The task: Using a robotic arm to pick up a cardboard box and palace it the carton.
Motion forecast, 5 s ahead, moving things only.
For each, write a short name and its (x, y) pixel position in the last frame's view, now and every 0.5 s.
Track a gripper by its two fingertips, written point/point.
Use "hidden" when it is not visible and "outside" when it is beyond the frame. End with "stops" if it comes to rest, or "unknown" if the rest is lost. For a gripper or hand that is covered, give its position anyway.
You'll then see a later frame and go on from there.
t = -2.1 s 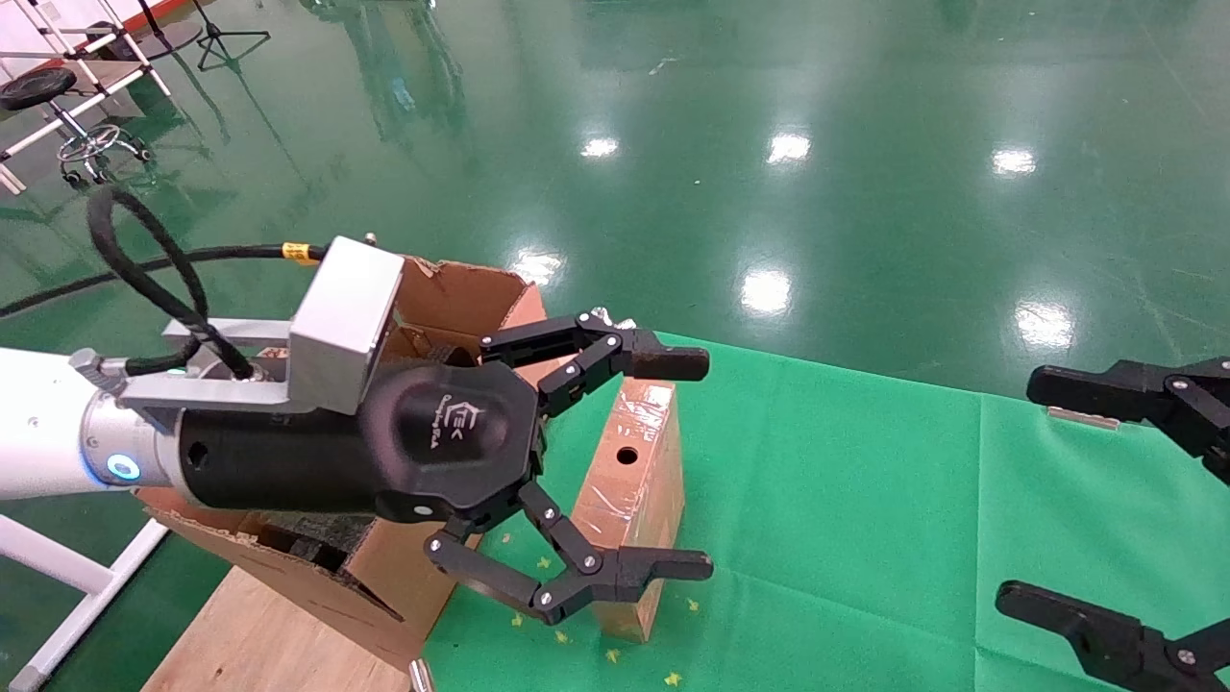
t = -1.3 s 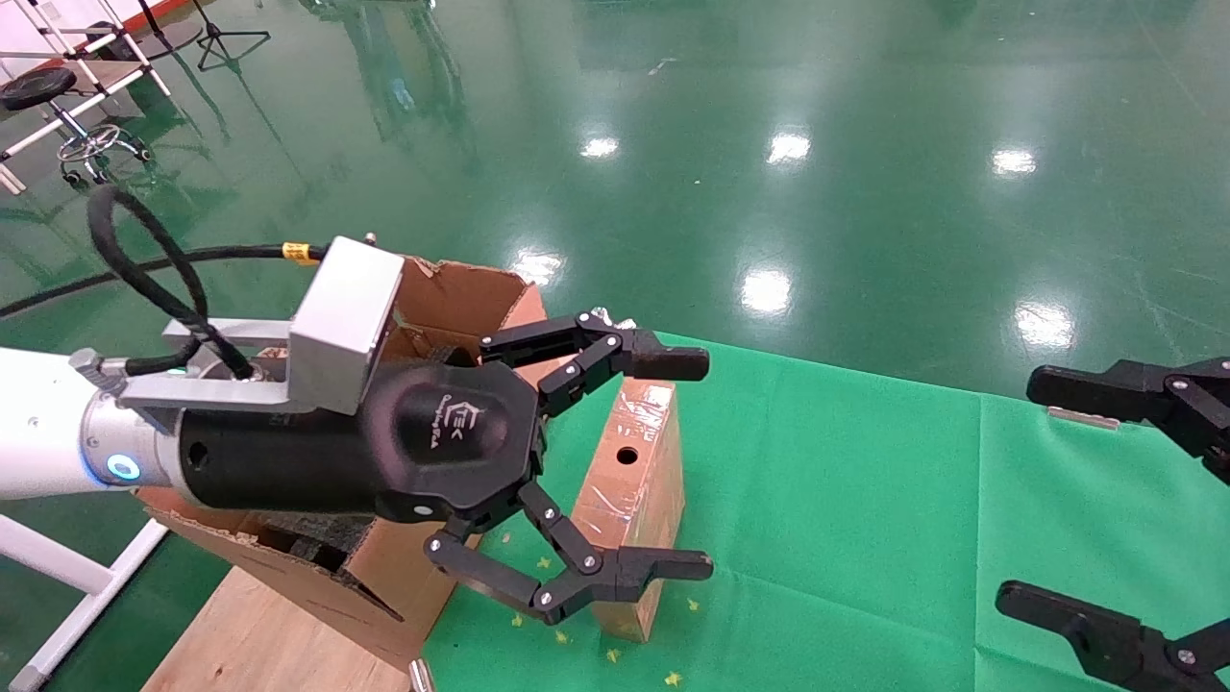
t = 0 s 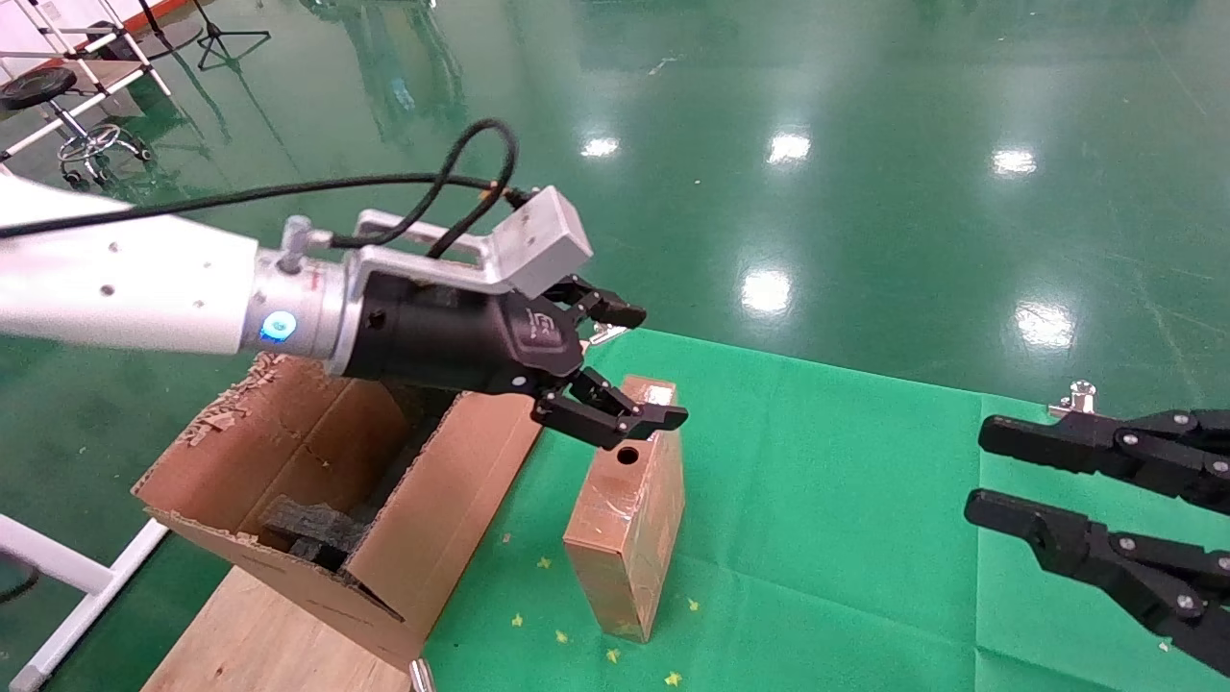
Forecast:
small taped cardboard box: (627, 506) (627, 506) (627, 506) (627, 506) (627, 505) (622, 479) (604, 406) (503, 384) (371, 381) (291, 386) (310, 411)
robot's left gripper: (674, 422)/(649, 335) (666, 438)/(618, 379) (686, 475)/(628, 423) (682, 480)/(626, 424) (683, 479)/(629, 427) (680, 473)/(641, 435) (640, 377)/(624, 359) (415, 169)/(401, 152) (306, 278)/(293, 264) (304, 329)/(290, 318) (306, 364)/(292, 354)
robot's right gripper: (1191, 607)/(1203, 508) (1184, 565)/(1188, 540) (1185, 558)/(1186, 547) (1185, 558)/(1187, 546) (1186, 575)/(1191, 531) (1202, 633)/(1217, 493) outside outside stops

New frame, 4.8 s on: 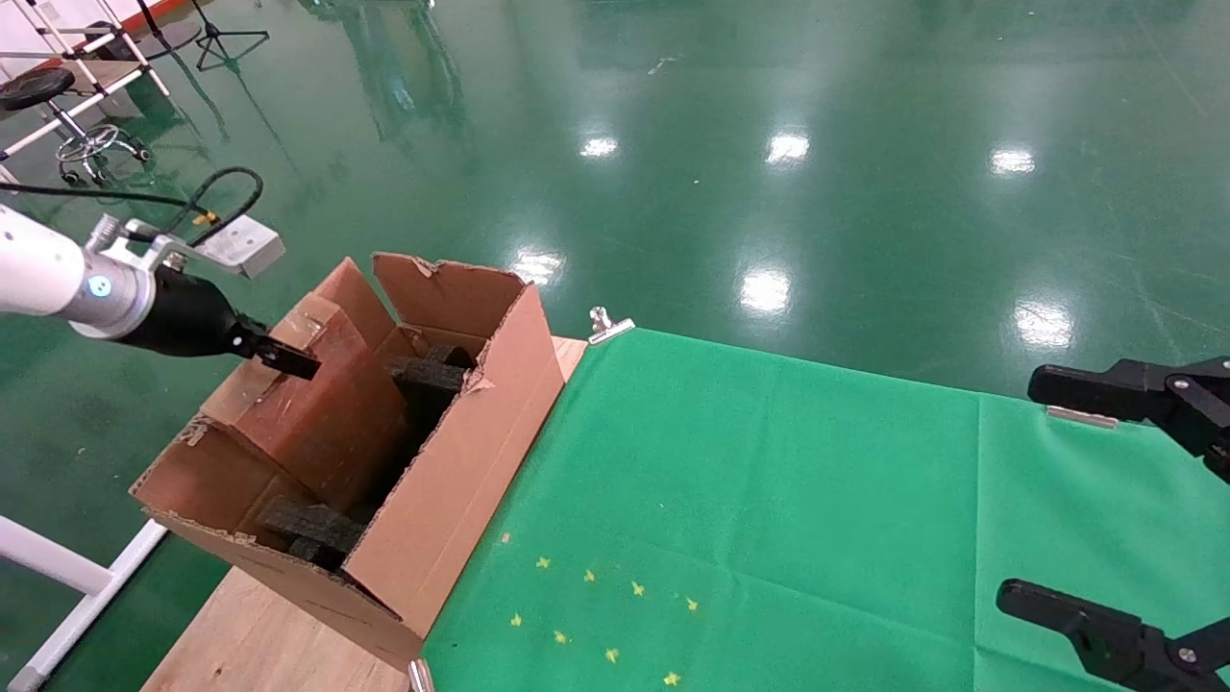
small taped cardboard box: (307, 402) (314, 431) (318, 450) (321, 452) (342, 465) (368, 482) (379, 488) stops
robot's left gripper: (307, 349)/(293, 339) (310, 392)/(297, 383) (315, 415)/(302, 407) (318, 419)/(301, 409) (335, 409)/(303, 390) (403, 335)/(362, 306) (430, 323)/(389, 290) (507, 324)/(473, 281) (585, 344)/(557, 282) (648, 402)/(631, 306) (686, 531)/(686, 368)

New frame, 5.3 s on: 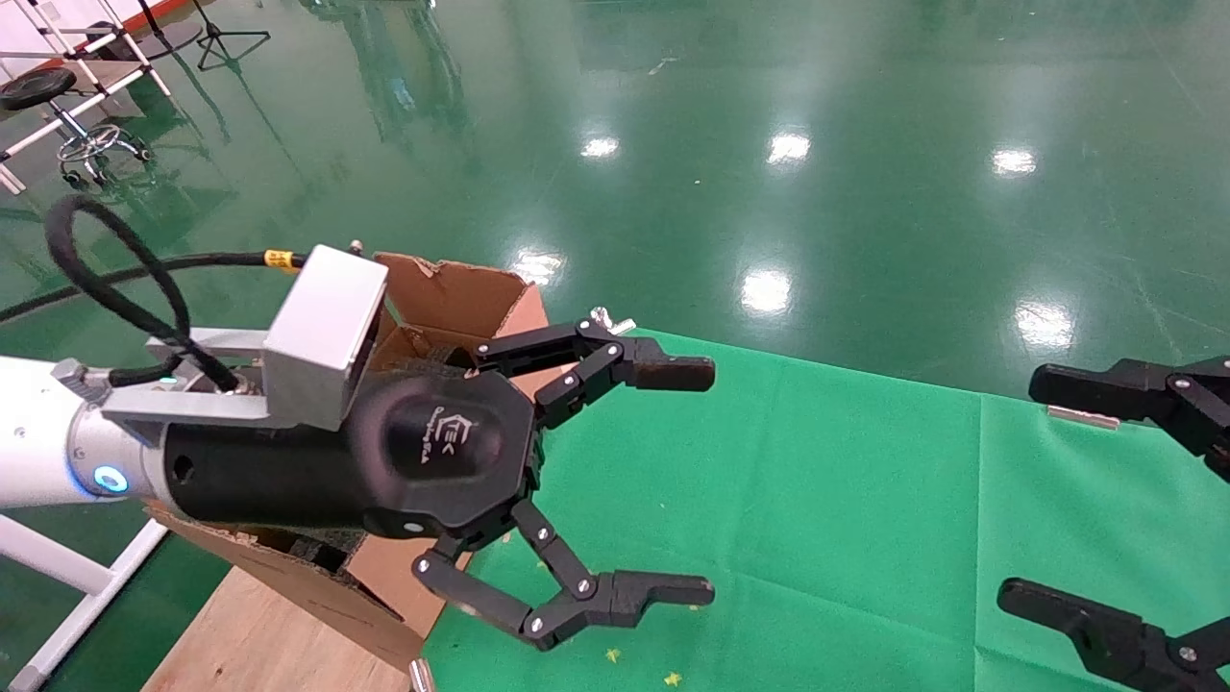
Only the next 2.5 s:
robot's left gripper: (688, 575)/(693, 389) (687, 558)/(690, 381) stops

